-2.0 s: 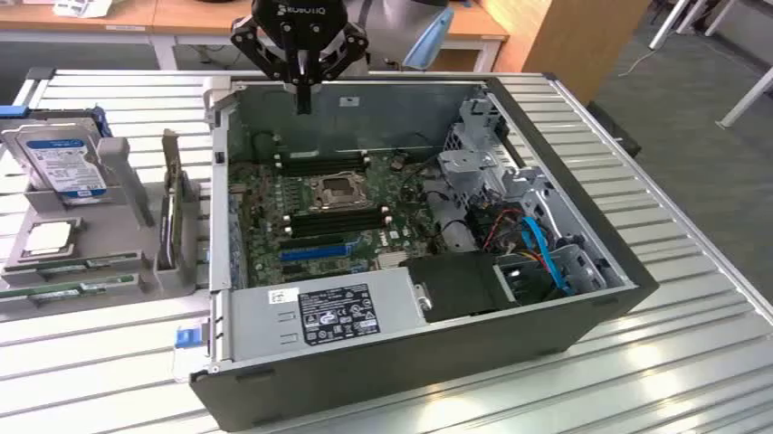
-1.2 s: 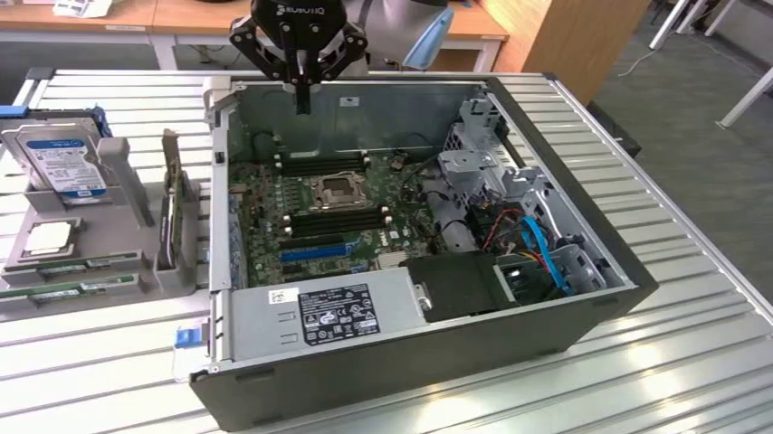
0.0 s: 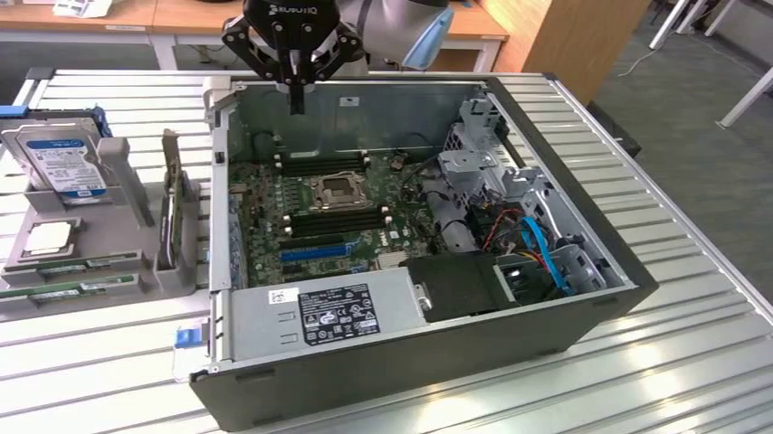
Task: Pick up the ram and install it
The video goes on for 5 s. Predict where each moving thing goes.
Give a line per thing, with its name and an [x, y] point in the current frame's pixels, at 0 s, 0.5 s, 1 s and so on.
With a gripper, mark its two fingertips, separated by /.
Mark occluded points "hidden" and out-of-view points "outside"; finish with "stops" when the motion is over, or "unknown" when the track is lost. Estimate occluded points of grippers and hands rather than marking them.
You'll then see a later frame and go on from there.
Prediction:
black Robotiq gripper: [294, 112]/[301, 112] [290, 112]/[298, 112] [286, 112]/[294, 112] [283, 112]/[290, 112] [277, 112]/[285, 112] [271, 113]/[278, 113] [264, 113]/[272, 113] [257, 113]/[266, 113] [252, 113]/[260, 113] [248, 113]/[256, 113] [243, 113]/[252, 113]

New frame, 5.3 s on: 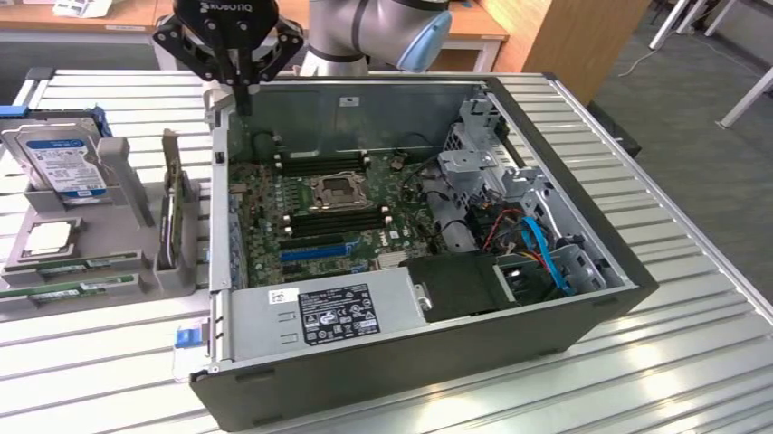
black Robotiq gripper: [240, 113]/[249, 113] [233, 114]/[242, 114] [226, 115]/[235, 115] [217, 115]/[226, 115] [208, 115]/[218, 115] [199, 115]/[209, 115] [190, 116]/[199, 115] [180, 116]/[189, 116] [170, 116]/[180, 116] [158, 116]/[168, 116] [146, 117]/[156, 116]

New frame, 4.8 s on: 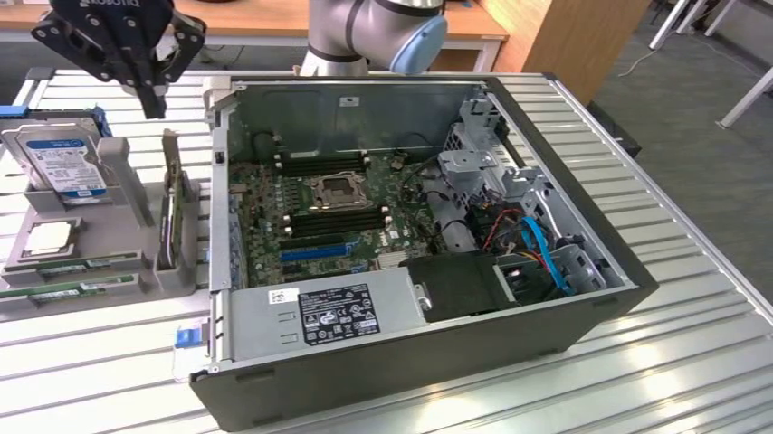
black Robotiq gripper: [150, 117]/[161, 116] [139, 117]/[149, 117] [130, 118]/[140, 117] [123, 118]/[134, 117] [117, 118]/[127, 117] [110, 118]/[121, 118] [103, 118]/[114, 118] [96, 119]/[107, 118] [89, 119]/[100, 118] [81, 119]/[92, 119] [73, 119]/[85, 119]

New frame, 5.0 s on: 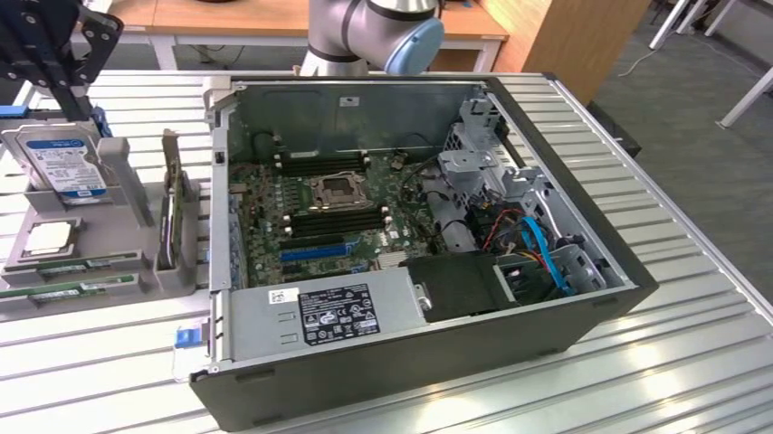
black Robotiq gripper: [73, 119]/[85, 119] [64, 120]/[76, 119] [55, 121]/[67, 119] [47, 121]/[59, 119] [38, 121]/[50, 120] [29, 121]/[41, 121] [21, 121]/[33, 121] [18, 121]/[30, 121] stops

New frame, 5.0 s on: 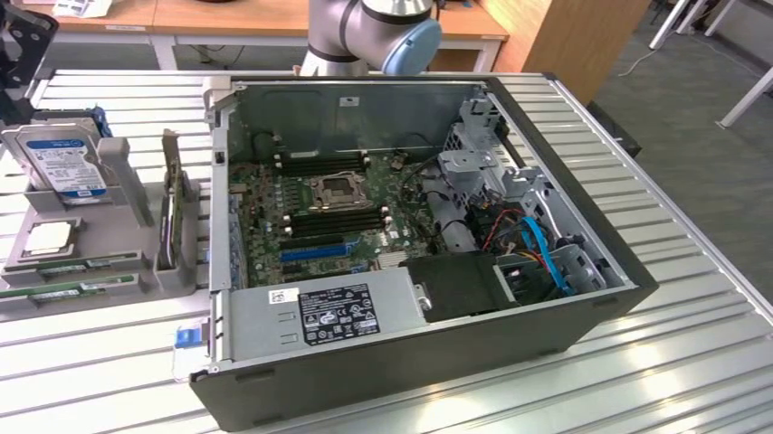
black Robotiq gripper: [12, 123]/[24, 123] [11, 124]/[23, 124] [11, 126]/[23, 126] [10, 127]/[22, 127] [9, 129]/[21, 129] [8, 131]/[20, 131] [7, 133]/[19, 133] [6, 135]/[18, 135] [5, 138]/[17, 137] stops

